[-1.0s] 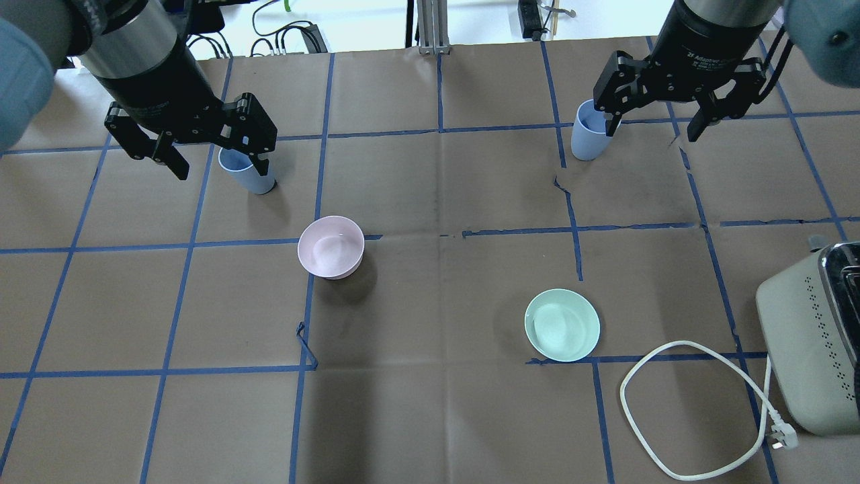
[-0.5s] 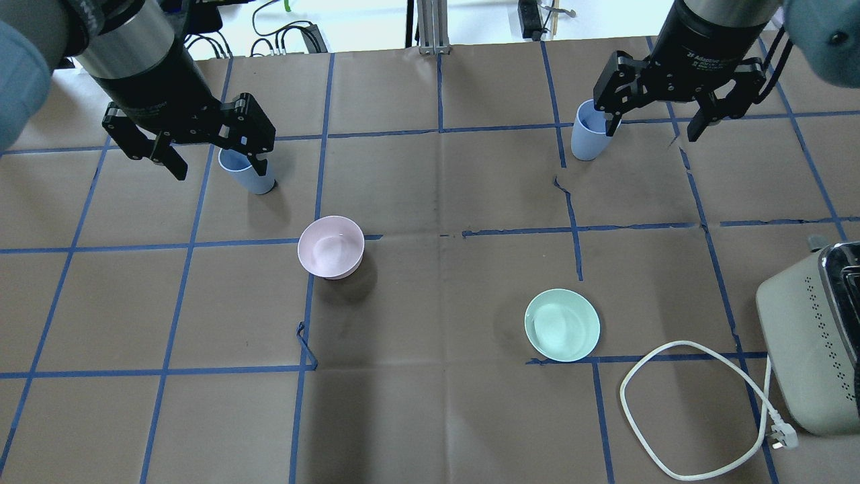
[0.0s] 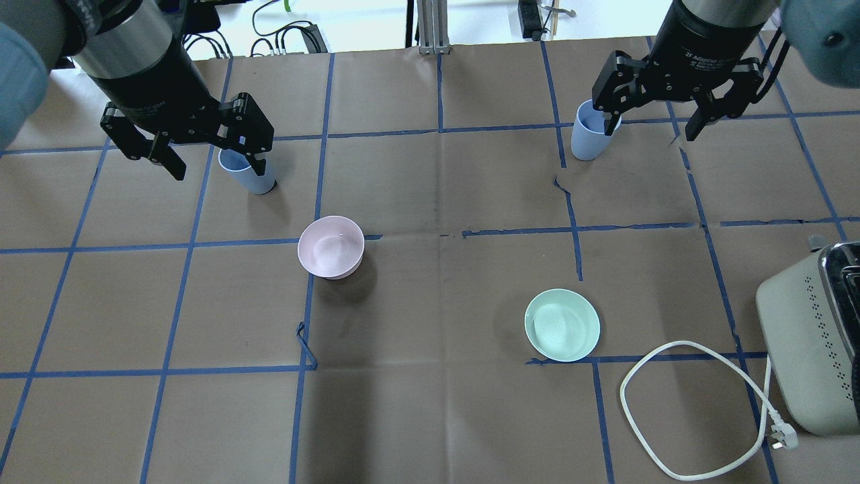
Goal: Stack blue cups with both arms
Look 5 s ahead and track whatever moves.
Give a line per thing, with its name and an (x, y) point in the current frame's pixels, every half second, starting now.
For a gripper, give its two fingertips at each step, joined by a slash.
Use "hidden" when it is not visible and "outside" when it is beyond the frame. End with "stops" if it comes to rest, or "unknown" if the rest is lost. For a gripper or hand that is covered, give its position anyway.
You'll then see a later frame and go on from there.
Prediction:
blue cup: (247, 164) (247, 164) (247, 164) (247, 164) (247, 164) (251, 168) (274, 149) (351, 144) (417, 154) (430, 157) (443, 160)
blue cup: (594, 129) (594, 129) (594, 129) (594, 129) (594, 129) (594, 129) (594, 129) (596, 125) (605, 113) (622, 95) (639, 77)
robot's left gripper: (187, 174)/(260, 169) (188, 141)/(257, 136) (216, 108)/(272, 105) (239, 140)/(287, 138) (253, 162)/(291, 161) (264, 164)/(274, 164) (285, 146)/(287, 146) (371, 132)/(373, 132) (446, 148)/(448, 147) (442, 154)/(465, 151) (404, 137)/(452, 130)
robot's right gripper: (609, 129)/(683, 134) (607, 69)/(676, 72) (639, 45)/(701, 44) (634, 59)/(689, 59) (616, 81)/(666, 81) (604, 107)/(650, 107) (599, 121)/(638, 122) (614, 127)/(620, 127) (630, 100)/(632, 100) (666, 71)/(669, 71) (667, 70)/(670, 70)

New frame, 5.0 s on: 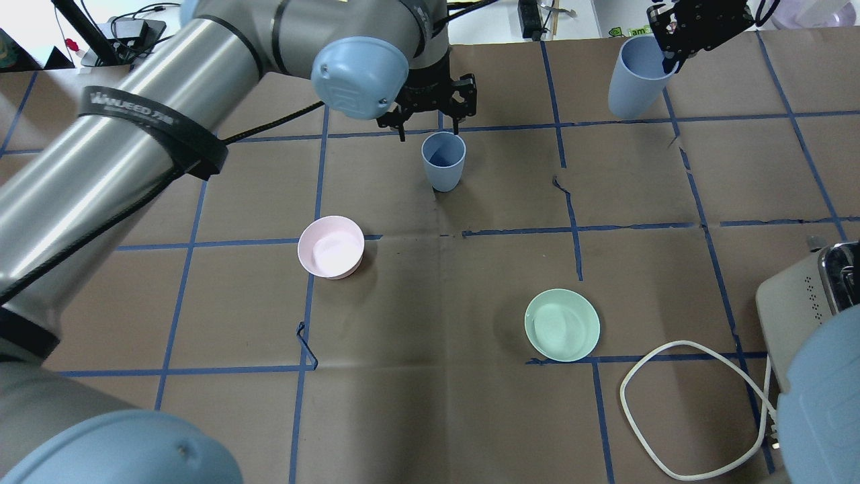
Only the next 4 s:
blue cup: (640, 77) (568, 75) (506, 88) (451, 112) (442, 131) (441, 142) stops
robot's left gripper: (402, 137)/(450, 130) (301, 141)/(363, 137) (224, 183)/(294, 178) (216, 182)/(286, 175) (215, 181)/(286, 175) (214, 181)/(285, 174) (211, 180)/(282, 174) stops
robot's right gripper: (666, 69)/(669, 69) (598, 68)/(601, 68) (506, 84)/(508, 84) (469, 110)/(471, 110) (465, 129)/(467, 129) (458, 138)/(463, 139) (446, 114)/(484, 123) (502, 86)/(561, 96) (579, 119)/(646, 127)

